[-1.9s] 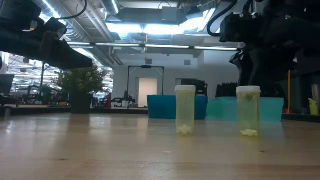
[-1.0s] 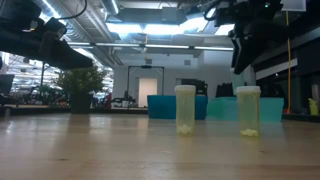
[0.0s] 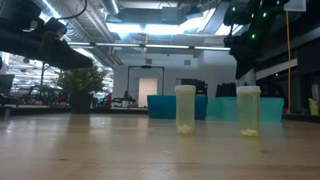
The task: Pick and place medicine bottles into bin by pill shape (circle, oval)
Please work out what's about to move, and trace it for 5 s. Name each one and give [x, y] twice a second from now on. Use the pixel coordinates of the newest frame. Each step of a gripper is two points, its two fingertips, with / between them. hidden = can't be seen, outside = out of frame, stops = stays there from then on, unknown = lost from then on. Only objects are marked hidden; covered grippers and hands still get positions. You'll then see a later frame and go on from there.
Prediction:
pale green pill bottle: [240, 84] [234, 101] [237, 103] hidden hidden hidden hidden hidden hidden hidden hidden
robot's right gripper: [239, 78]/[242, 77] [233, 94]/[235, 94] [236, 96]/[238, 96] [231, 102]/[233, 102] [230, 102]/[233, 102] [226, 99]/[229, 98] [213, 85]/[217, 86] [215, 64]/[213, 70] [250, 48]/[238, 60] [289, 100]/[266, 105] [272, 114]/[246, 115]

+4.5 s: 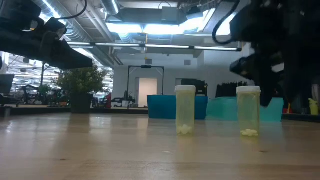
yellow pill bottle: [249, 111] [248, 111] [247, 111] [246, 111] [231, 76] [229, 69] [236, 83] [241, 93] hidden hidden hidden
robot's right gripper: [289, 100]/[266, 105] [272, 114]/[246, 115] [257, 103]/[232, 105] [249, 103]/[235, 104] [238, 71]/[230, 72] [229, 60]/[230, 60] [241, 86]/[243, 85] [239, 91]/[242, 91] [235, 102]/[237, 101] [236, 104]/[239, 104] [233, 108]/[236, 108]

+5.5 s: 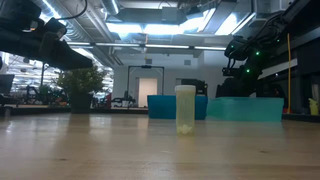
robot's right gripper: [232, 108]/[235, 107] [231, 107]/[236, 107] [233, 108]/[238, 107] [232, 96]/[236, 96] [224, 64]/[225, 70] [234, 46]/[224, 55] [248, 38]/[229, 49] [232, 65]/[216, 78] [235, 102]/[209, 107] [205, 100]/[181, 102] [192, 97]/[168, 99]

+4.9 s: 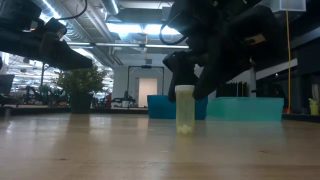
yellow pill bottle: [186, 110] [186, 110] [203, 94] [221, 78] [235, 75] [245, 89] [251, 98] hidden hidden hidden hidden
robot's right gripper: [194, 99]/[170, 101] [187, 97]/[170, 99] [190, 88]/[182, 90] [207, 60]/[205, 60] [241, 71]/[243, 70] [243, 83]/[246, 83] [246, 96]/[249, 97] [241, 107]/[245, 107] [242, 108]/[247, 108] [237, 98]/[245, 99] [237, 75]/[243, 78]

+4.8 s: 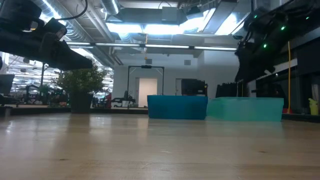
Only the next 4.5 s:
robot's right gripper: [237, 85]/[244, 87] [236, 61]/[241, 67] [241, 61]/[237, 68] [252, 58]/[244, 65] [255, 64]/[248, 69] [251, 66]/[247, 70] stops

